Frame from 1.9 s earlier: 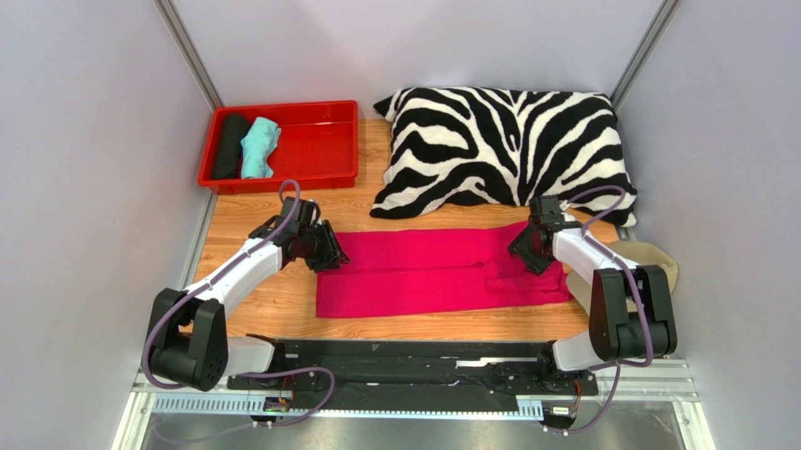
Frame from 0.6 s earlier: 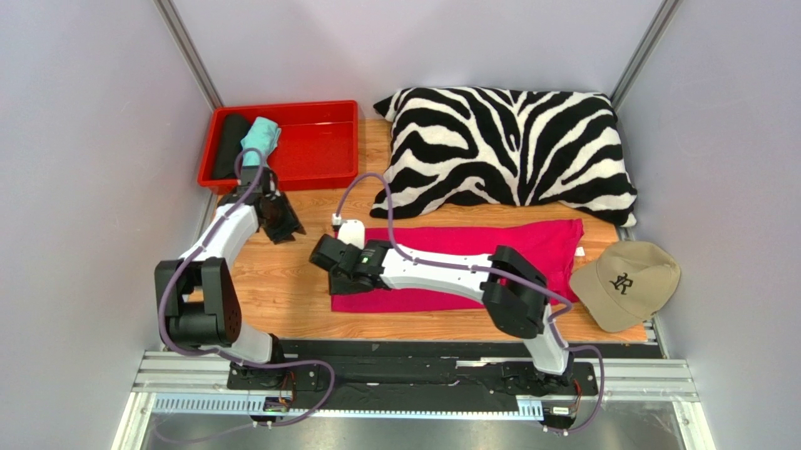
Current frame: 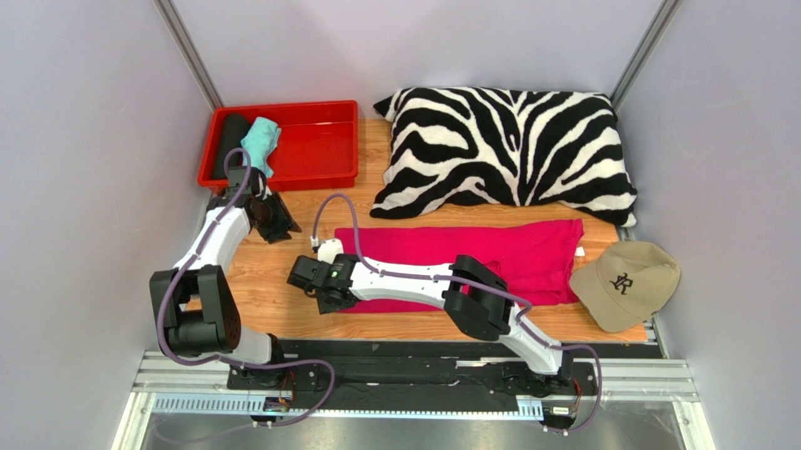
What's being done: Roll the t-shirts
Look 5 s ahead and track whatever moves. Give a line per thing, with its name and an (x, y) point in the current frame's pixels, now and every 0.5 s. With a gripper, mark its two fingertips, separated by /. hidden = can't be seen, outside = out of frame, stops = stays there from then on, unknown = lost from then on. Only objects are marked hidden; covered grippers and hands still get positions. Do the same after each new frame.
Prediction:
robot's left gripper: (290, 236)/(299, 230) (302, 239)/(309, 234) (320, 251)/(329, 246) (325, 251)/(333, 247) (333, 249)/(335, 248) (345, 247)/(345, 247) (347, 239)/(353, 238) (328, 253)/(339, 247) (336, 258)/(342, 253) (338, 251)/(340, 250) (333, 236)/(339, 233)
robot's right gripper: (331, 305)/(342, 303) (338, 307)/(341, 306) (345, 296)/(346, 295) (345, 298)/(346, 298) (346, 295)/(347, 295) (361, 298)/(362, 298) (370, 294)/(371, 294) stops

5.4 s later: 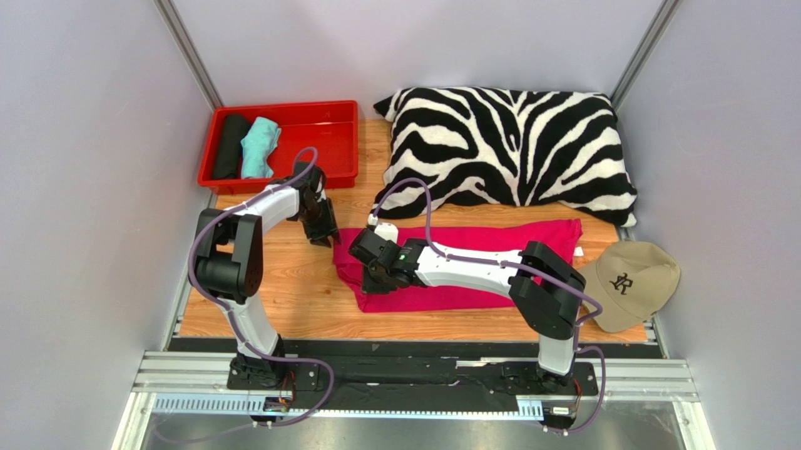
robot's left gripper: (332, 245)/(340, 242) (337, 246)/(339, 245) (345, 242)/(345, 242) (377, 239)/(377, 239) (393, 242)/(393, 242) (393, 234)/(407, 234) (367, 227)/(378, 225) (370, 231)/(380, 230) (362, 241)/(376, 237) stops
robot's right gripper: (365, 289)/(366, 289) (364, 289)/(364, 289) (371, 288)/(372, 288) (392, 298)/(393, 299) (391, 298)/(399, 301) (391, 276)/(404, 279) (388, 290)/(401, 290) (403, 307)/(403, 307) (401, 308)/(407, 308) (373, 299)/(374, 299) (377, 310)/(377, 309)

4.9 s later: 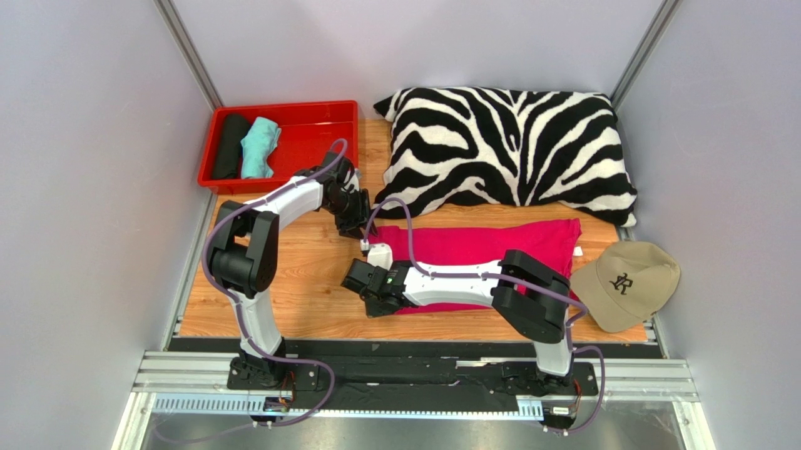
robot's right gripper: (377, 310)/(377, 310) (373, 296)/(378, 296) (360, 296)/(369, 294) (364, 308)/(372, 305) (362, 308)/(371, 305) (368, 307)/(376, 304) (366, 305)/(375, 302) (373, 303)/(373, 303) (369, 299)/(369, 299) (368, 303)/(368, 303) (374, 307)/(374, 307)

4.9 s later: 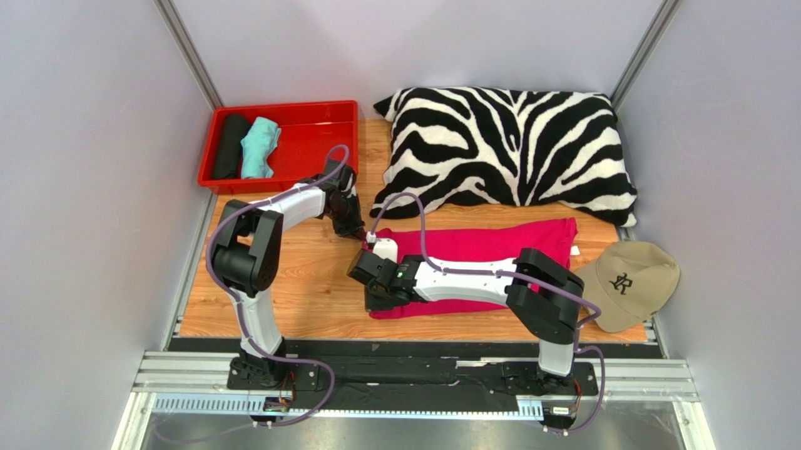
robot's left gripper: (365, 238)/(365, 238) (369, 232)/(369, 232) (378, 231)/(378, 231) (391, 234)/(391, 234) (395, 238)/(395, 238) (396, 239)/(396, 239) (396, 239)/(396, 239) (396, 240)/(396, 240) (396, 240)/(396, 240) (395, 237)/(407, 238) (372, 247)/(384, 245)
robot's right gripper: (371, 306)/(371, 306) (379, 306)/(379, 306) (390, 308)/(390, 308) (399, 310)/(399, 310) (403, 310)/(406, 311) (400, 305)/(410, 306) (395, 294)/(409, 294) (390, 295)/(402, 294) (400, 299)/(400, 299) stops

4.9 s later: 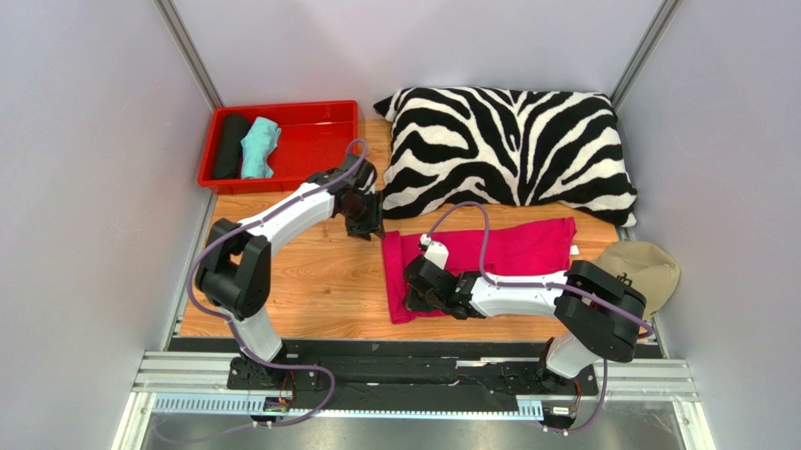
robot's left gripper: (373, 239)/(385, 238) (383, 264)/(394, 260) (389, 263)/(389, 263) (377, 274)/(377, 274) (376, 275)/(376, 275) (376, 272)/(376, 272) (377, 272)/(377, 272) (377, 260)/(387, 259) (375, 258)/(386, 257) (382, 260)/(387, 259) (391, 263)/(393, 263)
robot's right gripper: (405, 301)/(405, 301) (405, 301)/(405, 301) (405, 301)/(410, 302) (380, 301)/(392, 299) (372, 324)/(386, 319) (376, 328)/(391, 322) (389, 324)/(393, 323) (396, 323)/(400, 322) (398, 320)/(402, 321) (394, 321)/(396, 322) (393, 320)/(395, 322)

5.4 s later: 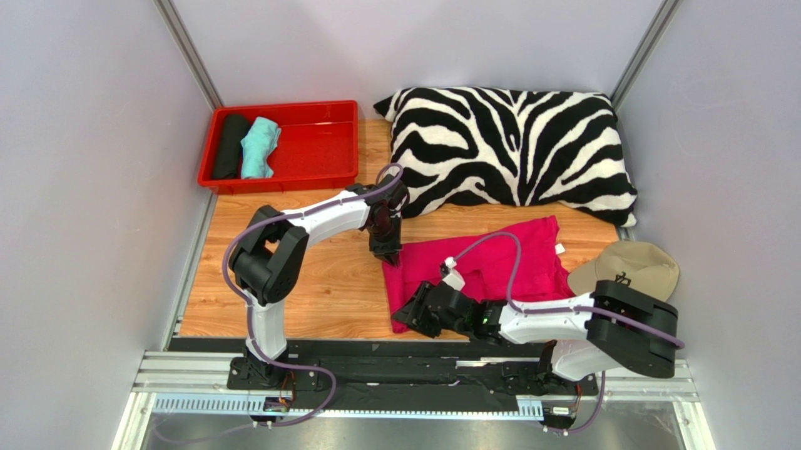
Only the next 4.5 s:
robot's left gripper: (395, 264)/(398, 263) (397, 263)/(399, 263) (396, 264)/(398, 264) (395, 265)/(398, 265) (394, 266)/(399, 266) (383, 250)/(396, 250) (383, 265)/(392, 264) (376, 258)/(390, 257) (371, 262)/(393, 262) (376, 257)/(399, 256)
robot's right gripper: (393, 317)/(403, 323) (397, 295)/(416, 297) (395, 287)/(415, 286) (386, 290)/(406, 286) (385, 293)/(398, 290) (387, 293)/(390, 293) stops

